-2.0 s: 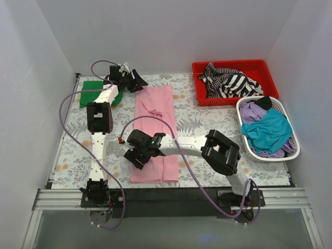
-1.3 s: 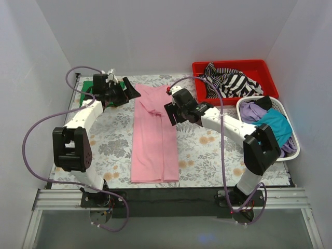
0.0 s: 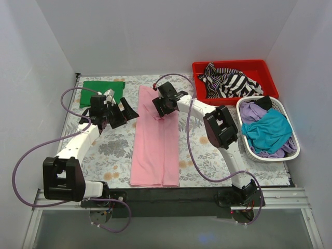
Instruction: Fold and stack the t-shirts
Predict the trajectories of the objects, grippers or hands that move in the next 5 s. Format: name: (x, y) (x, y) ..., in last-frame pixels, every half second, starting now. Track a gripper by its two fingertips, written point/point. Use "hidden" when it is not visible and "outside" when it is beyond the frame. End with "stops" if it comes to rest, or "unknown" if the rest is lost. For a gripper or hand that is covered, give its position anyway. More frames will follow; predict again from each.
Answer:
robot's left gripper: (126, 122)/(139, 115) (127, 124)/(139, 117) (127, 125)/(139, 118) (123, 132)/(137, 124) (121, 152)/(135, 141) (121, 171)/(136, 158) (124, 176)/(138, 163) (127, 181)/(142, 169) (127, 185)/(142, 171) (132, 181)/(141, 173) (137, 178)/(138, 177)
robot's right gripper: (161, 115)/(170, 110) (161, 116)/(171, 111) (162, 121)/(171, 116) (172, 116)/(183, 111) (182, 163)/(191, 159) (178, 181)/(188, 178) (176, 184)/(185, 182) (174, 183)/(183, 180) (173, 180)/(182, 176) (170, 181)/(177, 179) (174, 182)/(175, 181)

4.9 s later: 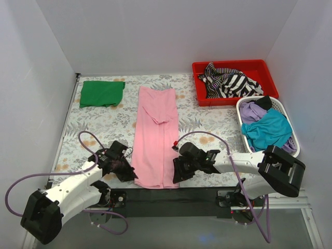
pink t-shirt: (156, 137) (156, 137) (157, 132) (156, 124) (156, 119) (156, 116) (157, 114) stops
robot's left gripper: (137, 178)/(138, 177) (137, 174)/(138, 174) (142, 162)/(143, 161) (144, 146)/(145, 145) (143, 134)/(144, 133) (141, 127)/(142, 126) (140, 127)/(147, 122) (134, 115)/(145, 108) (136, 131)/(147, 123) (139, 130)/(150, 123) (141, 126)/(151, 118)
robot's right gripper: (173, 182)/(175, 181) (175, 180)/(175, 180) (167, 166)/(167, 166) (171, 151)/(171, 151) (170, 138)/(170, 138) (172, 127)/(172, 127) (174, 124)/(175, 124) (179, 111)/(183, 110) (173, 126)/(178, 125) (169, 132)/(173, 131) (164, 122)/(168, 120)

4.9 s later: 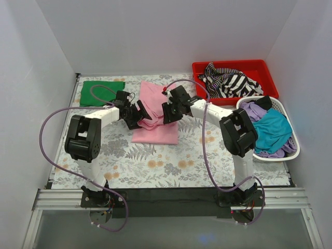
pink t-shirt: (157, 113) (158, 113) (159, 112) (159, 112) (156, 112) (155, 112) (155, 112) (155, 112) (156, 113) (156, 117) (159, 128)
robot's left gripper: (141, 127)/(151, 119) (139, 113)/(149, 106) (136, 115)/(146, 108) (148, 118)/(154, 109) (143, 122)/(151, 113) (135, 117)/(145, 109) (127, 141)/(139, 130) (129, 136)/(138, 129) (131, 140)/(135, 136) (134, 142)/(135, 142) (134, 146)/(135, 145)
robot's right gripper: (164, 123)/(168, 121) (170, 117)/(175, 116) (171, 108)/(175, 107) (175, 113)/(180, 112) (178, 120)/(183, 119) (177, 132)/(182, 131) (175, 141)/(179, 141) (172, 142)/(176, 142) (167, 141)/(170, 142) (172, 144)/(172, 144) (175, 157)/(175, 157)

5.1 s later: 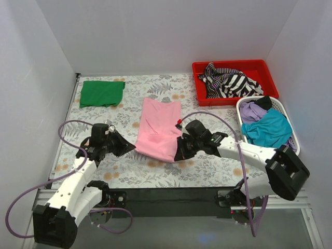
pink t-shirt: (159, 130) (160, 128) (161, 127) (163, 123) (163, 117) (165, 113) stops
robot's left gripper: (134, 147)/(135, 146) (133, 140)/(133, 139) (137, 124)/(137, 123) (141, 115)/(142, 114) (144, 104)/(145, 103) (140, 106)/(144, 101) (140, 94)/(144, 90) (145, 102)/(148, 99) (142, 105)/(145, 102) (142, 106)/(145, 103) (144, 101)/(144, 100)
robot's right gripper: (175, 159)/(175, 159) (177, 148)/(177, 148) (178, 133)/(178, 133) (179, 121)/(179, 121) (176, 108)/(176, 108) (177, 101)/(187, 100) (175, 91)/(185, 89) (177, 103)/(186, 101) (177, 104)/(186, 102) (176, 104)/(185, 102) (177, 102)/(183, 101)

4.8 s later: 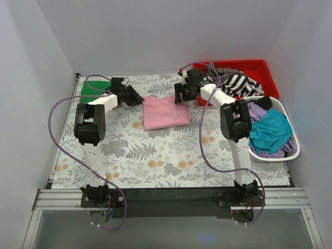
robot's left gripper: (142, 102)/(144, 100) (145, 102)/(145, 102) (145, 100)/(146, 99) (144, 95)/(145, 95) (142, 103)/(145, 101) (142, 105)/(145, 102) (146, 104)/(147, 103) (146, 101)/(147, 100) (147, 102)/(147, 101) (147, 103)/(149, 101) (148, 105)/(149, 104)

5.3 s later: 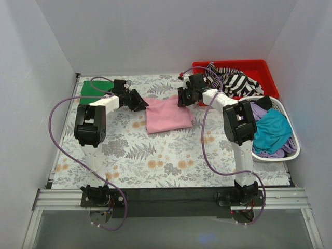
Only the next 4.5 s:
pink t-shirt: (169, 114) (169, 114) (169, 113) (169, 113) (169, 112) (167, 108) (164, 102) stops
robot's left gripper: (147, 108)/(149, 105) (148, 105)/(149, 104) (148, 106)/(150, 103) (147, 107)/(150, 104) (149, 105)/(150, 104) (147, 96)/(148, 96) (144, 86)/(145, 86) (146, 94)/(148, 91) (138, 87)/(141, 83) (141, 104)/(145, 100)
robot's right gripper: (179, 105)/(182, 104) (179, 104)/(182, 103) (179, 104)/(182, 103) (180, 103)/(185, 101) (181, 98)/(181, 98) (181, 95)/(181, 95) (180, 88)/(180, 88) (176, 90)/(182, 88) (180, 85)/(188, 83) (180, 94)/(188, 92)

